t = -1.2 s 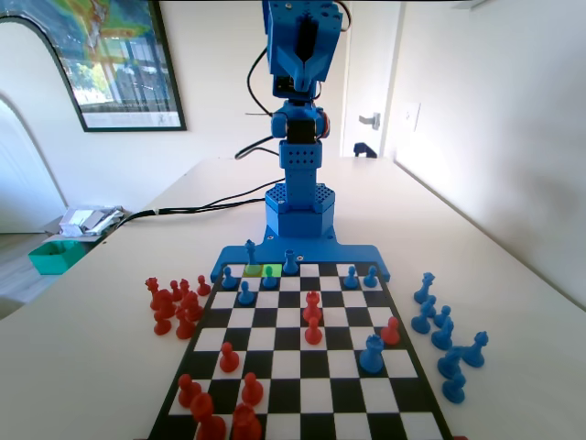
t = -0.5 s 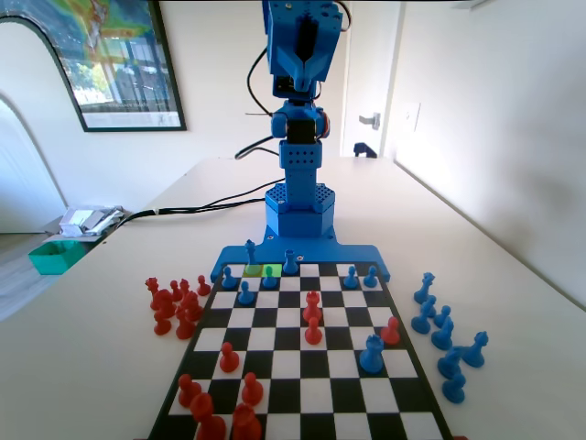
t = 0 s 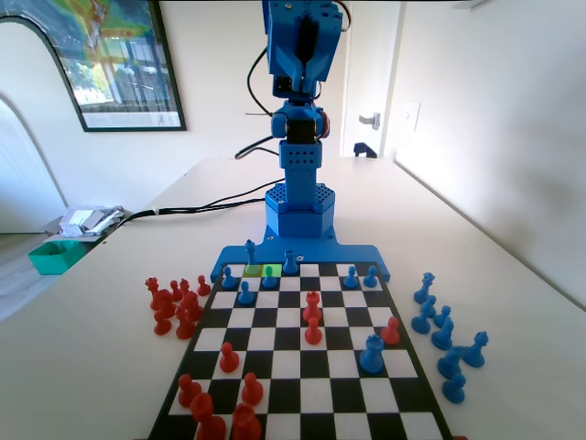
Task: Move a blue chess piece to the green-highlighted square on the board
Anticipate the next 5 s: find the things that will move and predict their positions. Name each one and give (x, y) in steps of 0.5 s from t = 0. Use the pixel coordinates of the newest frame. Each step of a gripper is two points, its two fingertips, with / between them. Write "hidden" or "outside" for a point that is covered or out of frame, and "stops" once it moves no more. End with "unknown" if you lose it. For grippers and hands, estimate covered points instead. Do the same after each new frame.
gripper: (295, 113)/(301, 114) (298, 105)/(298, 105) (265, 128)/(265, 128) (227, 174)/(227, 174) (229, 216)/(229, 216) (241, 237)/(250, 232) (241, 254)/(251, 248) (251, 265)/(260, 259) (252, 271)/(261, 265) (250, 273)/(256, 270) (252, 274)/(255, 272)

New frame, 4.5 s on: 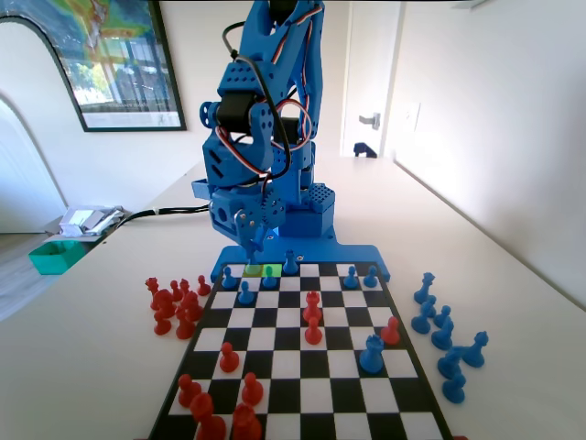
blue chess king: (253, 258) (260, 251) (266, 244) (268, 255) stops
gripper: (250, 273)/(256, 270) (252, 274)/(255, 272) (266, 260)/(269, 257) (264, 272)/(267, 269) (267, 273)/(270, 271) (266, 279)/(273, 274) (269, 265)/(276, 259) (258, 243)/(262, 241) (255, 191)/(255, 191) (277, 124)/(277, 124) (296, 123)/(296, 123)

